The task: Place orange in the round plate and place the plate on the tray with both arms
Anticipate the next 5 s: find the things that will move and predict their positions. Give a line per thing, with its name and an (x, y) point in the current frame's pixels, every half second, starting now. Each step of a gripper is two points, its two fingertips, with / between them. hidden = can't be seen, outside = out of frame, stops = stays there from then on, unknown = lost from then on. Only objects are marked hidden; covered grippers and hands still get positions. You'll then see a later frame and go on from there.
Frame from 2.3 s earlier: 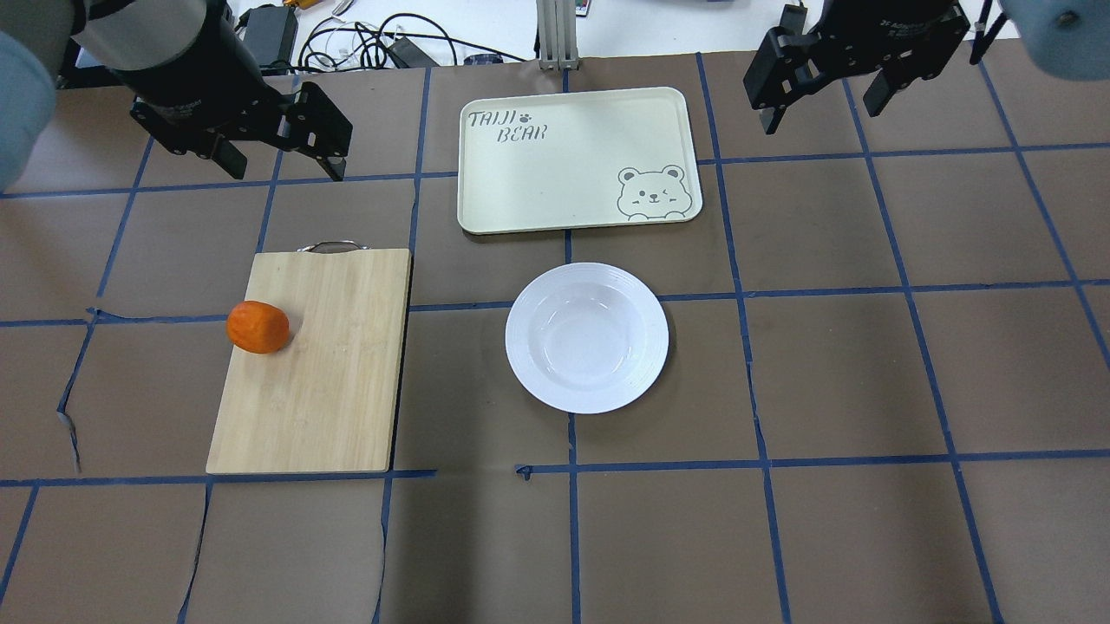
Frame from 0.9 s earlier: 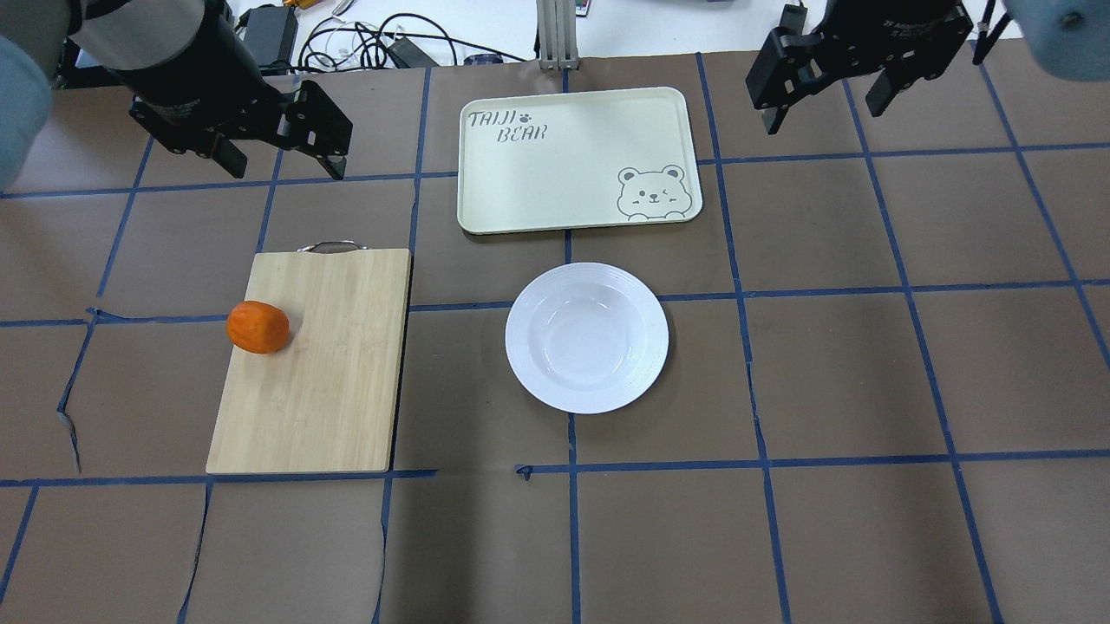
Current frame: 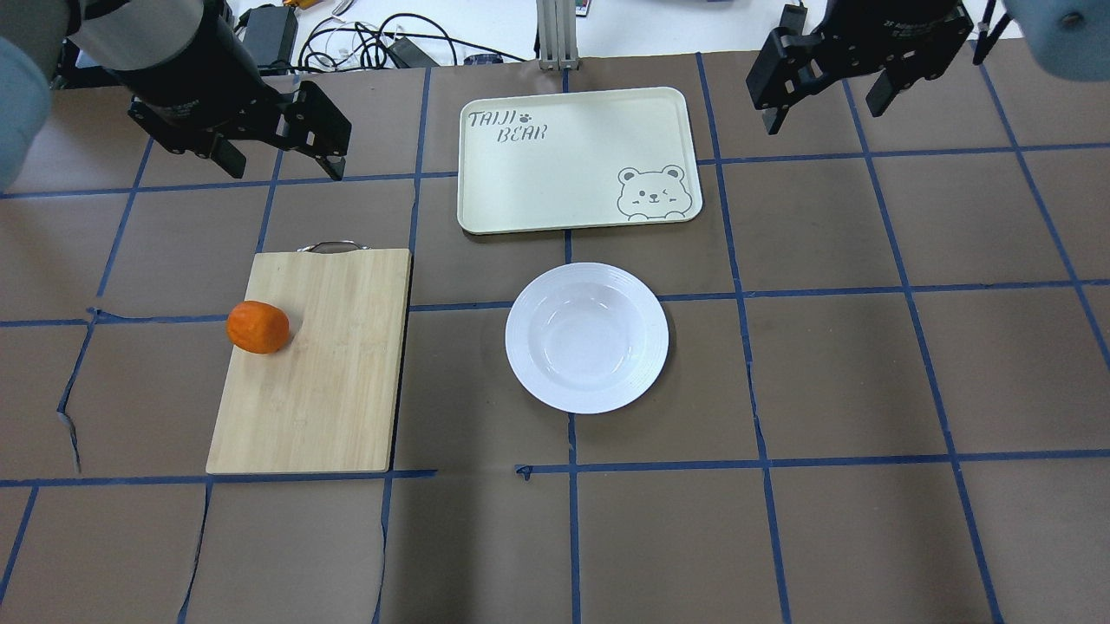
orange: (258, 328) (258, 328) (258, 328) (258, 328) (258, 328) (261, 325) (263, 323) (275, 319) (389, 294) (502, 273) (570, 309)
robot's left gripper: (243, 172)/(334, 173) (232, 182)/(324, 182) (234, 210)/(317, 207) (204, 290)/(275, 292) (203, 309)/(257, 329) (218, 309)/(267, 331) (231, 314)/(275, 333) (252, 311)/(290, 322) (350, 273)/(396, 271) (481, 281)/(527, 263) (557, 319)/(602, 298)

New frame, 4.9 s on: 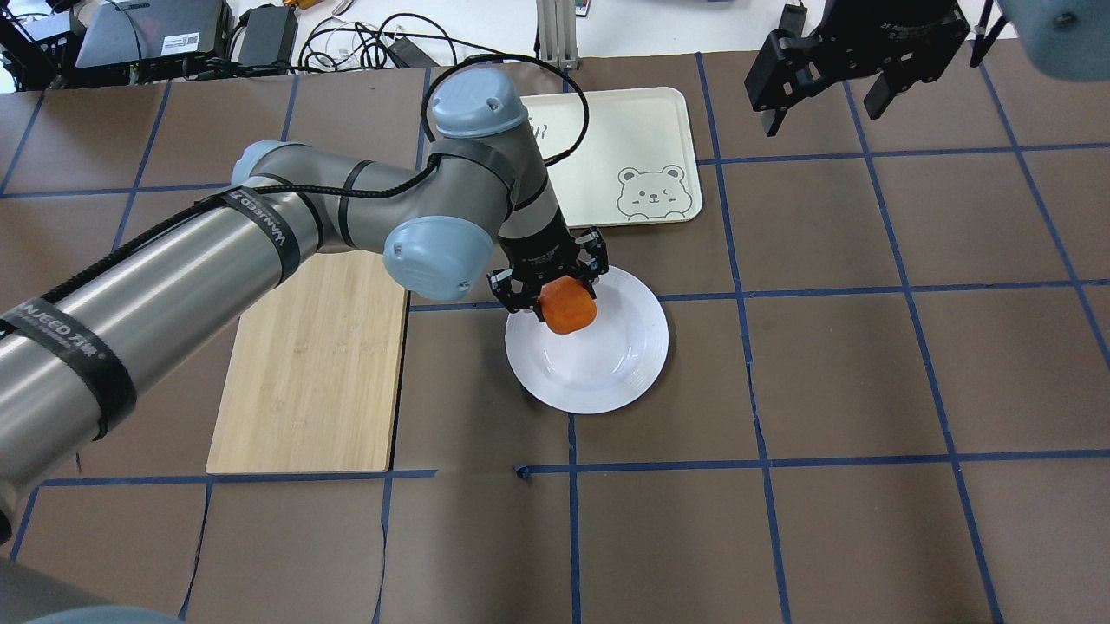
orange: (567, 305) (584, 323) stops
robot's left gripper: (545, 312)/(590, 292) (567, 333)/(611, 314) (541, 301)/(601, 274) (429, 234)/(500, 215) (329, 206)/(415, 190) (288, 169)/(382, 154) (254, 154)/(352, 147) (248, 165)/(346, 161) (242, 178)/(341, 174) stops
robot's right gripper: (771, 128)/(865, 113) (770, 128)/(864, 113) (770, 128)/(864, 113) (776, 126)/(868, 117) (745, 156)/(818, 168) (673, 254)/(731, 268) (630, 292)/(680, 310) (621, 302)/(668, 322) (620, 308)/(663, 327) (616, 318)/(659, 336) (615, 323)/(655, 338)

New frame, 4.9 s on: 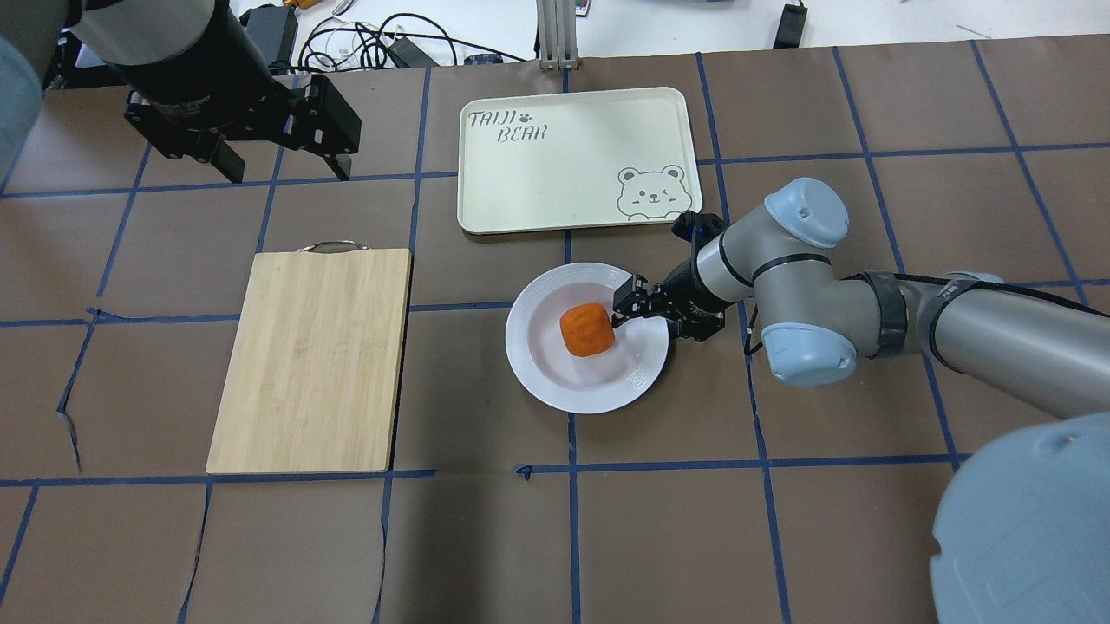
orange: (586, 329) (588, 331) (586, 315) (580, 287) (555, 246) (560, 143) (577, 113) (579, 122) stops
white round plate: (586, 338) (588, 338) (590, 328) (591, 310) (585, 254) (586, 154) (594, 132) (600, 142) stops
robot's right gripper: (616, 322)/(657, 338) (624, 342)/(640, 348) (632, 344)/(644, 348) (638, 329)/(642, 331) (631, 265)/(635, 267) (628, 160)/(632, 162) (635, 144)/(639, 146) (645, 150)/(656, 157) (678, 121)/(729, 136) (738, 128)/(805, 130) (760, 150)/(842, 146)

